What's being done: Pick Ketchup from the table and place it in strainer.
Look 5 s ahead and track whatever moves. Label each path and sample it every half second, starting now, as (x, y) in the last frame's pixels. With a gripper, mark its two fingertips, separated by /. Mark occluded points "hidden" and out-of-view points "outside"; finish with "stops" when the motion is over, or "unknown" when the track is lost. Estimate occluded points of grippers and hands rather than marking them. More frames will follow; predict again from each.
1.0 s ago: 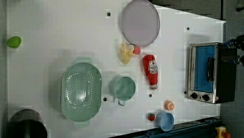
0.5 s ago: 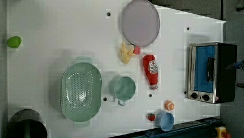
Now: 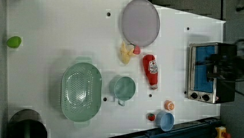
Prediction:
red plush ketchup bottle: (151, 71) (151, 71) (151, 71) (151, 71) (152, 68) (164, 63) (142, 72) (120, 81) (98, 90) (82, 91) (80, 91)
black two-finger gripper: (195, 64)/(207, 75) (160, 74)/(176, 75) (156, 69)/(171, 70) (145, 75)/(159, 75) (145, 75)/(154, 75) (157, 68)/(166, 69) (134, 77)/(145, 78) (111, 87)/(123, 88) (87, 96)/(101, 97) (82, 90)/(99, 91) (123, 78)/(143, 82)

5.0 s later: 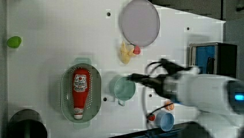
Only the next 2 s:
black two-finger gripper: (127, 77)/(147, 81) (198, 59)/(210, 75) outside outside (222, 64)/(232, 82)

